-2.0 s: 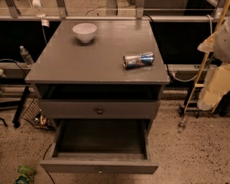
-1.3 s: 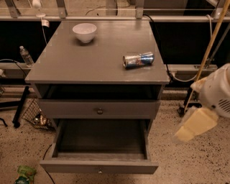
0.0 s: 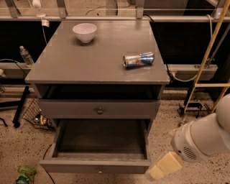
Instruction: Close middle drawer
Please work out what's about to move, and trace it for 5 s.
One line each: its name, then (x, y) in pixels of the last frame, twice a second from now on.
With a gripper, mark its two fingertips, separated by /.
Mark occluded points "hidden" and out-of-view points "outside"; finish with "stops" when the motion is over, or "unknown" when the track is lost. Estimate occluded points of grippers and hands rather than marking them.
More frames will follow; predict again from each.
robot gripper: (151, 179)/(149, 171) (133, 183)/(132, 181) (127, 183)/(126, 183) (127, 183)/(126, 183) (131, 183)/(129, 181) (134, 183)/(132, 180) (133, 183)/(131, 182) (128, 183)/(126, 181) (123, 183)/(121, 179) (125, 179)/(123, 174) (127, 175)/(125, 170)

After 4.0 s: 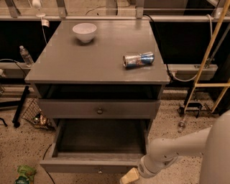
gray wooden drawer: (101, 147) (101, 146) (101, 145) (101, 144) (101, 142) (101, 141) (101, 140) (101, 138) (101, 136) (102, 133) (102, 130)
robot gripper: (123, 183)/(121, 179) (125, 179)/(123, 174) (127, 175)/(125, 170) (128, 171)/(126, 166) (126, 167)/(123, 163) (124, 165)/(121, 161) (123, 164)/(121, 159) (124, 162)/(122, 156) (125, 156)/(123, 151) (121, 149)/(119, 144) (119, 144)/(117, 139)

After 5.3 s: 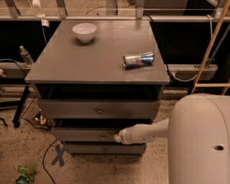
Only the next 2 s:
robot gripper: (116, 140)/(115, 136) (115, 139)/(113, 134) (117, 141)/(115, 137) (122, 146)/(120, 141) (130, 150)/(128, 145)

